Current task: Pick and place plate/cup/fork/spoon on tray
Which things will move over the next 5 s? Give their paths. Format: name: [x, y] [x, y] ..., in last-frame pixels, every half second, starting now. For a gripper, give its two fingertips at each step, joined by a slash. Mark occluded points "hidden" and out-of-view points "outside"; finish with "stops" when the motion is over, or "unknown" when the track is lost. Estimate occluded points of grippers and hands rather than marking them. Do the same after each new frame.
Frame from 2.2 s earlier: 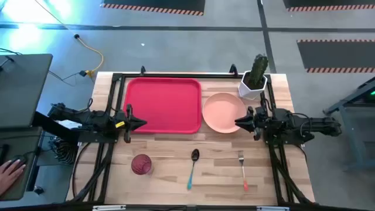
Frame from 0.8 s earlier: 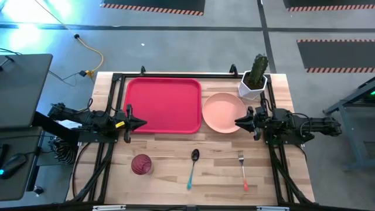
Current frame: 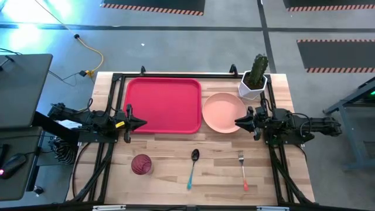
robot's left gripper: [147, 123]/[147, 123] [147, 123]/[147, 123] [146, 116]/[146, 116] [145, 113]/[145, 113] stops
robot's right gripper: [235, 124]/[235, 122] [235, 124]/[235, 122] [235, 124]/[235, 122] [235, 121]/[235, 119] [252, 105]/[250, 103] [248, 98]/[248, 96] [232, 109]/[233, 107] [222, 119]/[224, 116] [217, 129]/[219, 126] [218, 135]/[220, 131] [219, 134]/[220, 132]

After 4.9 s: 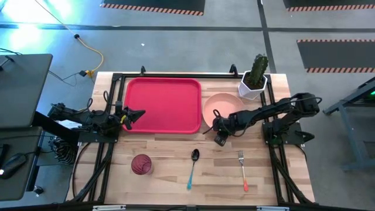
peach plate: [224, 113] [224, 112] [217, 107] [202, 93] [188, 79] [181, 70] [175, 68] [165, 85] [162, 96] [162, 100] [163, 101]
robot's left gripper: [145, 112]/[145, 112] [145, 112]/[145, 112] [145, 112]/[145, 112] [145, 113]/[145, 113] [145, 113]/[145, 113] [142, 109]/[142, 109] [137, 106]/[137, 106] stops
robot's right gripper: [219, 135]/[220, 132] [217, 132]/[217, 132] [207, 122]/[207, 121] [199, 112]/[199, 112] [185, 101]/[185, 101] [180, 80]/[180, 80] [172, 86]/[172, 85] [165, 107]/[165, 107] [167, 117]/[167, 117] [168, 118]/[168, 118] [169, 120]/[169, 120]

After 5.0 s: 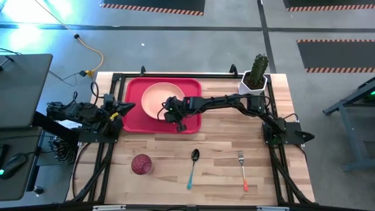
robot's right gripper: [169, 120]/[169, 120] [169, 121]/[169, 120] [169, 121]/[169, 120] [170, 122]/[169, 119] [171, 117]/[172, 114] [187, 120]/[189, 118] [204, 121]/[206, 118] [215, 110]/[216, 107] [222, 104]/[224, 102] [220, 108]/[223, 106] [209, 105]/[213, 104]

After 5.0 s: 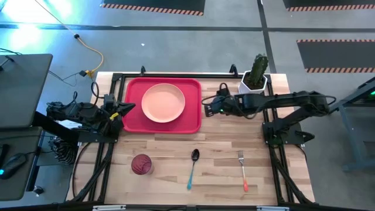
peach plate: [163, 103] [163, 103] [163, 103] [164, 103] [166, 102] [170, 102] [175, 103] [183, 104] [187, 105] stops
red tray: [162, 105] [162, 105] [162, 105] [163, 105] [165, 104] [169, 105] [175, 105] [183, 106] [186, 107] stops
robot's left gripper: [135, 105]/[135, 105] [135, 105]/[135, 105] [135, 105]/[135, 105] [135, 105]/[135, 105] [135, 105]/[135, 105] [135, 105]/[135, 105] [135, 105]/[135, 105] [135, 105]/[135, 105] [136, 107]/[136, 107] [140, 115]/[140, 115] [144, 121]/[144, 121]
robot's right gripper: [209, 105]/[213, 104] [202, 109]/[206, 109] [198, 108]/[203, 108] [198, 110]/[202, 110] [201, 107]/[205, 107] [205, 109]/[209, 109] [210, 109]/[215, 109] [219, 110]/[223, 110] [222, 112]/[226, 112] [221, 107]/[225, 107] [217, 97]/[222, 98]

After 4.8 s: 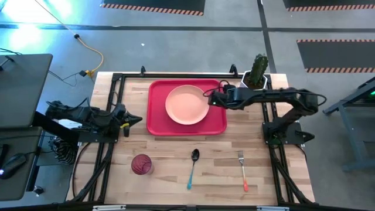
robot's left gripper: [142, 119]/[142, 119] [146, 120]/[146, 120] [155, 119]/[155, 119] [167, 125]/[167, 125] [171, 133]/[171, 133] [170, 140]/[170, 140] [169, 140]/[169, 140] [171, 134]/[171, 134] [174, 133]/[174, 133] [177, 127]/[177, 127] [174, 112]/[174, 112]
robot's right gripper: [219, 101]/[223, 102] [215, 90]/[219, 91] [218, 82]/[222, 82] [219, 81]/[223, 80] [219, 74]/[223, 74] [219, 74]/[223, 72] [219, 74]/[222, 73] [219, 74]/[222, 73] [219, 74]/[222, 73] [216, 76]/[219, 74] [219, 91]/[223, 90]

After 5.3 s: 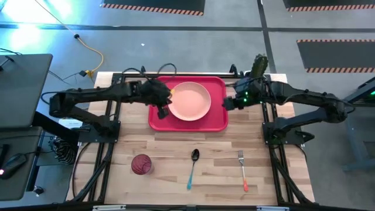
robot's left gripper: [171, 102]/[171, 102] [167, 93]/[167, 93] [167, 94]/[167, 94] [165, 96]/[165, 96] stops
robot's right gripper: [222, 106]/[225, 105] [225, 126]/[229, 126] [226, 149]/[230, 148] [234, 163]/[239, 163] [242, 168]/[248, 168] [242, 168]/[247, 167] [240, 168]/[246, 167] [241, 169]/[244, 168] [241, 169]/[241, 169] [237, 166]/[238, 166] [225, 149]/[225, 149]

